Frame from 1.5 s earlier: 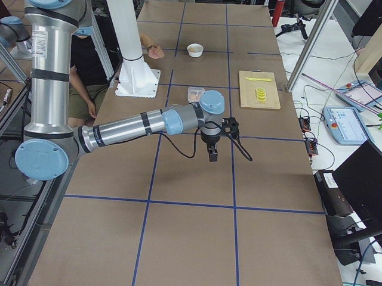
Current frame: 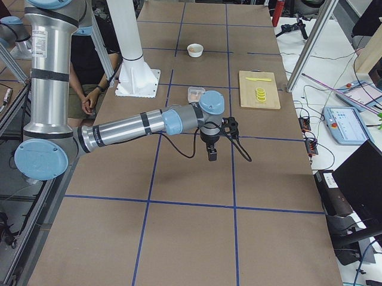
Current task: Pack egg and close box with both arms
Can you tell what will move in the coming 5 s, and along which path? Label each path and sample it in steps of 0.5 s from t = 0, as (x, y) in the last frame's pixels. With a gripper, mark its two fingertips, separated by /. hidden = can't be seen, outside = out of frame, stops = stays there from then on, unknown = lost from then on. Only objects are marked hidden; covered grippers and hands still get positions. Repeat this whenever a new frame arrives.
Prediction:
left gripper: outside outside outside (195, 38)/(205, 38) (191, 44)/(201, 44) (189, 48)/(199, 49) stops

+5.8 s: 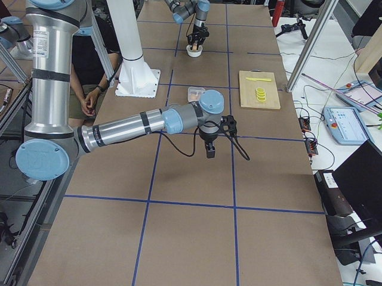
brown egg: (195, 47) (199, 52) (202, 57) (204, 64) (199, 77) (194, 90) stops
left gripper: (192, 48)/(198, 49) (196, 53)/(201, 53) (199, 59)/(205, 58) (201, 66)/(207, 64) (196, 79)/(202, 77) (192, 91)/(197, 89) (192, 92)/(197, 90) (194, 90)/(199, 88) (196, 89)/(201, 86) (198, 87)/(203, 85) (214, 67)/(219, 63)

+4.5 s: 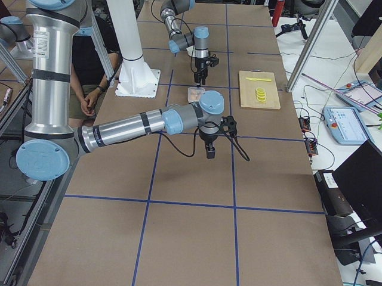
left gripper: (198, 87)/(204, 85) (215, 66)/(220, 62) (227, 35)/(232, 29) outside outside outside outside outside outside outside outside
right gripper: (211, 159)/(211, 155) (210, 160)/(210, 157) (213, 163)/(213, 160) (213, 164)/(213, 161) (214, 165)/(214, 162) (213, 166)/(213, 163) (212, 167)/(212, 164) (212, 167)/(212, 164) (209, 169)/(209, 166) (206, 172)/(206, 169) (200, 180)/(200, 177)

